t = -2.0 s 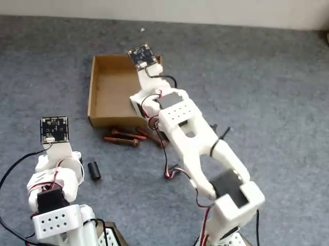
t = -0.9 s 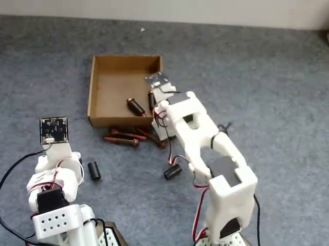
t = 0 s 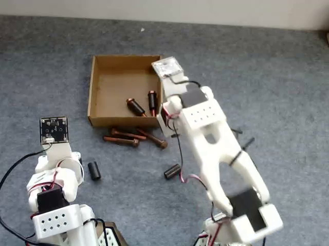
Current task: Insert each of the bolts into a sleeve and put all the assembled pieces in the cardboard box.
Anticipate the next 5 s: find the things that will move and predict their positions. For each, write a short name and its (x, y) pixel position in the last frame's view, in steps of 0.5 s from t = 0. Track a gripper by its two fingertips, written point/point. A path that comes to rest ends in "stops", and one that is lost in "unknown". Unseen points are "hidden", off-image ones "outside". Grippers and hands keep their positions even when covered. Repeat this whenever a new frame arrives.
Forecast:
black sleeve: (174, 131) hidden (212, 130) (214, 129) (214, 129) (214, 129) (216, 128) (213, 126) (195, 131) (172, 141) (156, 146)
copper bolt: (121, 141) (121, 141) (121, 141) (121, 141) hidden hidden hidden hidden hidden (116, 119) (124, 117)
left gripper: (60, 156)/(77, 154) (60, 156)/(77, 154) (85, 143)/(99, 152) (111, 132)/(118, 148) (122, 132)/(126, 147) (125, 136)/(127, 146) (121, 141)/(123, 149) (118, 136)/(124, 143) (115, 122)/(126, 127) (113, 111)/(126, 113) (119, 110)/(133, 112)
right gripper: (170, 134)/(179, 128) (193, 140)/(204, 137) (205, 131)/(216, 133) (208, 128)/(219, 131) (209, 128)/(220, 131) (209, 128)/(220, 131) (211, 126)/(222, 129) (207, 123)/(219, 127) (188, 129)/(202, 130) (165, 142)/(178, 138) (149, 150)/(162, 140)

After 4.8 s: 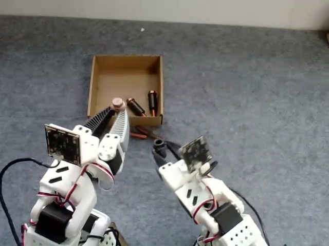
black sleeve: (160, 147) (151, 145) (150, 145) (152, 141) (163, 136) (165, 135) (166, 136) (163, 137) (144, 109) (138, 101) hidden
copper bolt: (116, 114) (136, 122) (145, 124) (150, 126) (162, 132) (165, 134) (166, 135) (163, 136) (144, 109) (138, 100) (135, 100)
left gripper: (112, 107)/(125, 109) (131, 114)/(144, 118) (140, 115)/(153, 120) (144, 118)/(157, 123) (145, 126)/(162, 134) (118, 123)/(135, 130) (72, 143)/(92, 145) (64, 150)/(82, 150) stops
right gripper: (153, 150)/(166, 142) (144, 150)/(155, 136) (142, 150)/(154, 136) (147, 146)/(158, 133) (155, 135)/(170, 128) (157, 132)/(173, 127) (157, 132)/(173, 128) (154, 135)/(171, 132) (135, 109)/(150, 103) (131, 99)/(144, 95) (129, 108)/(143, 103)

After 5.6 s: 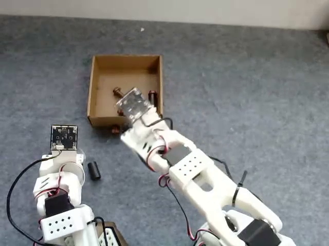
left gripper: (64, 150)/(82, 150) (64, 150)/(82, 150) (64, 150)/(82, 150) (64, 150)/(82, 150) (64, 150)/(82, 150) (64, 150)/(82, 150) (63, 148)/(83, 149) (71, 146)/(100, 150) (92, 142)/(121, 151) (117, 135)/(136, 151) (142, 129)/(147, 148)
right gripper: (122, 127)/(138, 118) (131, 152)/(144, 143) (150, 155)/(166, 154) (164, 162)/(179, 163) (167, 168)/(181, 173) (170, 169)/(178, 176) (180, 154)/(189, 160) (194, 141)/(204, 146) (200, 137)/(210, 143) (202, 136)/(212, 142) (207, 135)/(217, 141)

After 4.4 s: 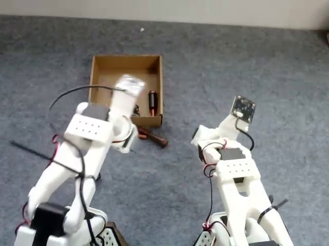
black sleeve: hidden hidden hidden hidden hidden (202, 129) (163, 141) (155, 143) (148, 144) (144, 146) (146, 149)
copper bolt: (153, 137) (153, 137) hidden hidden hidden hidden (132, 107) (132, 107) (132, 107) (135, 111) (140, 119)
copper bolt: (129, 134) hidden hidden hidden (128, 153) (128, 153) (128, 153) (128, 153) (128, 153) (128, 153) hidden
left gripper: (112, 137)/(134, 152) (138, 128)/(143, 147) (157, 132)/(160, 154) (155, 127)/(158, 142) (153, 123)/(155, 131) (130, 109)/(139, 114) (126, 100)/(140, 101) (127, 101)/(141, 101) (127, 101)/(141, 101) (130, 104)/(144, 104) (136, 112)/(150, 112)
right gripper: (201, 137)/(211, 142) (207, 135)/(217, 141) (208, 135)/(218, 141) (210, 134)/(220, 141) (211, 133)/(221, 140) (196, 127)/(208, 129) (156, 139)/(170, 135) (148, 143)/(161, 135) (141, 147)/(152, 136) (137, 151)/(148, 137) (140, 155)/(151, 141)

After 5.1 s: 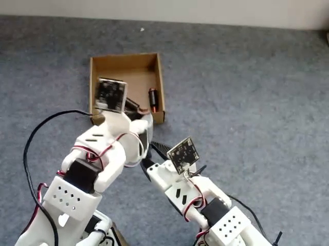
black sleeve: (147, 149) (150, 149) (151, 143) (147, 134) (147, 131) (140, 112) (133, 91) (138, 85) stops
copper bolt: (141, 121) (144, 131) (144, 130) (143, 129) (146, 130) (140, 111) (133, 90) (136, 82) (137, 79) stops
left gripper: (137, 113)/(151, 114) (139, 122)/(152, 126) (139, 120)/(152, 126) (131, 122)/(147, 126) (117, 125)/(142, 131) (83, 134)/(108, 132) (50, 142)/(72, 131) (31, 148)/(50, 132) (11, 159)/(26, 139) (5, 163)/(19, 142) (5, 163)/(19, 142)
right gripper: (140, 155)/(152, 142) (144, 155)/(154, 140) (145, 149)/(154, 134) (142, 140)/(152, 126) (141, 136)/(154, 120) (133, 113)/(147, 102) (125, 87)/(141, 82) (114, 99)/(131, 93) (96, 146)/(110, 135) (92, 173)/(105, 163) (89, 174)/(101, 166)

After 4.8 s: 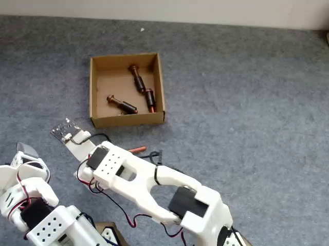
black sleeve: hidden hidden hidden (148, 149) (195, 144) (201, 140) stops
left gripper: (5, 163)/(19, 142) (5, 163)/(19, 142) (15, 156)/(29, 137) (77, 132)/(101, 128) (98, 138)/(128, 138) (104, 143)/(131, 138) (111, 148)/(142, 137) (118, 154)/(157, 134) (118, 156)/(151, 137) (118, 159)/(145, 139) (117, 161)/(140, 142)
right gripper: (88, 175)/(102, 166) (90, 174)/(100, 167) (98, 164)/(107, 157) (142, 151)/(153, 146) (189, 143)/(202, 145) (194, 139)/(207, 142) stops

